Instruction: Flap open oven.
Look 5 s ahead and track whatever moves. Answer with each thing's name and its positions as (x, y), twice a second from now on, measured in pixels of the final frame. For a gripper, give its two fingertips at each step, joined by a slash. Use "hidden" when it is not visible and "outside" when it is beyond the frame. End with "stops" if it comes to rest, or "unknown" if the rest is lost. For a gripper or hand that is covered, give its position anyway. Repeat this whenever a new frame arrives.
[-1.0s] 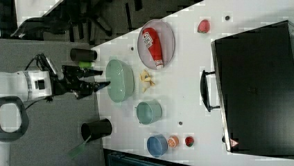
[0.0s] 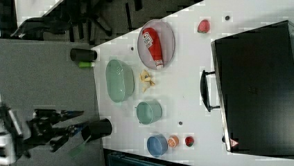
oven door with black handle: (217, 92) (217, 92) (217, 92) (217, 92) (217, 92) (217, 92) (217, 92) (216, 92) (213, 91) (210, 90) (207, 89)
robot gripper: (84, 112)/(88, 123) (104, 115)/(107, 121) (129, 112)/(132, 116) (159, 105)/(160, 109) (188, 98)/(188, 101) (203, 95)/(203, 98) (211, 94)/(211, 97) (217, 93)/(217, 96) (209, 92)/(209, 94) (200, 90)/(200, 92) (195, 90)/(195, 91)

